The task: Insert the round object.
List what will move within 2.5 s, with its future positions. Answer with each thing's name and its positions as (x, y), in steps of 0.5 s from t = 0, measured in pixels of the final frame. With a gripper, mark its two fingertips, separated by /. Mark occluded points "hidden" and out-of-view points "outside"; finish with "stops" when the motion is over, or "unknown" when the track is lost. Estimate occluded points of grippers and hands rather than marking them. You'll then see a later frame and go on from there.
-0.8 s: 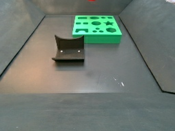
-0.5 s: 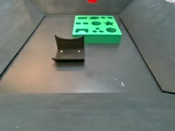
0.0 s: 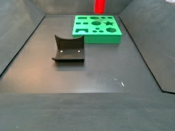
red cylinder: (100, 3) (99, 7) (99, 9) (97, 12) (96, 14) (96, 16)
robot gripper: outside outside outside (90, 3)/(103, 3) (90, 5)/(103, 5) (90, 8)/(103, 8)

